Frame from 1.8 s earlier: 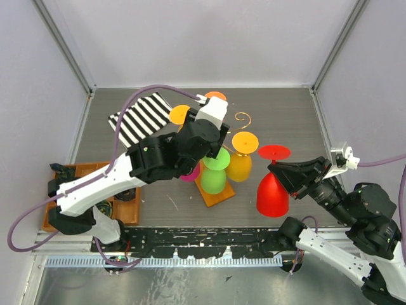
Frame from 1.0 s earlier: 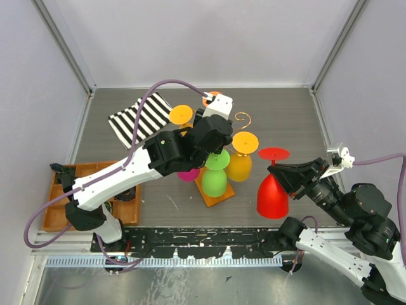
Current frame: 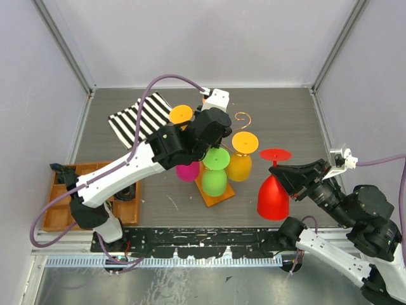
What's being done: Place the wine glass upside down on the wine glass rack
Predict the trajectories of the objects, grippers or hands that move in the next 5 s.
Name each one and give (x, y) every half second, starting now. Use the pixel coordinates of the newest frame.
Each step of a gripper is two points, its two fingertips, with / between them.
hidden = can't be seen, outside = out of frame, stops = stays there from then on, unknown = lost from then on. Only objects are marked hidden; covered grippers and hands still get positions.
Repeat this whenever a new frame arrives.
red wine glass: (273, 187) (274, 188) (272, 186) (269, 183) (257, 170) (252, 157) (249, 143) (251, 128) (240, 125) (233, 121) (226, 123)
gold wire rack with orange base: (213, 163) (213, 163) (209, 163) (205, 163) (202, 166) (201, 166) (198, 166) stops
green wine glass: (215, 172) (214, 172) (206, 171) (196, 170) (190, 178) (188, 178) (193, 180) (203, 179) stops
yellow wine glass: (241, 157) (241, 156) (235, 159) (227, 163) (223, 173) (221, 172) (224, 169) (228, 162) stops
pink wine glass: (187, 158) (186, 158) (181, 156) (175, 154) (170, 158) (168, 159) (168, 164) (171, 172) stops
orange wine glass: (214, 114) (213, 114) (215, 116) (218, 118) (218, 123) (215, 123) (205, 121) (193, 123) stops
yellow wine glass: (185, 127) (184, 127) (185, 126) (187, 124) (185, 126) (183, 126) (174, 128) hidden hidden hidden hidden
robot's left gripper: (208, 126)/(218, 129) (211, 128)/(216, 129) (201, 119)/(205, 121) (207, 126)/(210, 130) (205, 136)/(207, 139) (203, 136)/(206, 140) (202, 138)/(204, 141) stops
robot's right gripper: (271, 166)/(272, 165) (271, 166)/(272, 165) (270, 167)/(271, 166) (264, 164)/(266, 163) (258, 153)/(260, 152) (252, 144)/(254, 143) (248, 132)/(250, 131) (251, 116)/(252, 115) (236, 116)/(237, 115) (228, 114)/(229, 112) (220, 117)/(220, 116)

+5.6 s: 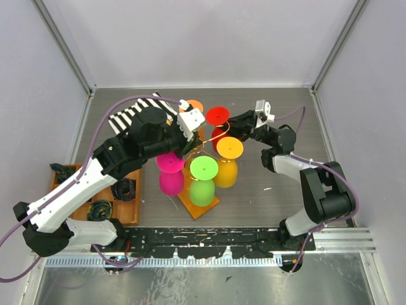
robot's right gripper: (216, 123)/(217, 122) (215, 126)/(215, 124) (212, 136)/(212, 135) (215, 137)/(216, 135) (221, 129)/(221, 128) (222, 127)/(223, 125) (221, 122)/(222, 120) (216, 124)/(217, 122) (215, 130)/(217, 125) (221, 129)/(226, 120) (238, 128)/(246, 123)

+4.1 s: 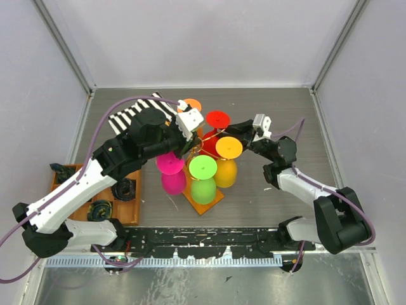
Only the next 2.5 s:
robot's left gripper: (198, 137)/(200, 139) (198, 137)/(199, 139) (195, 133)/(198, 138) (187, 120)/(195, 130) (107, 124)/(135, 133) (93, 163)/(119, 162)
robot's right gripper: (215, 132)/(218, 126) (223, 127)/(230, 119) (241, 129)/(250, 124) (246, 140)/(260, 133) (259, 141)/(283, 137) (273, 152)/(298, 154)

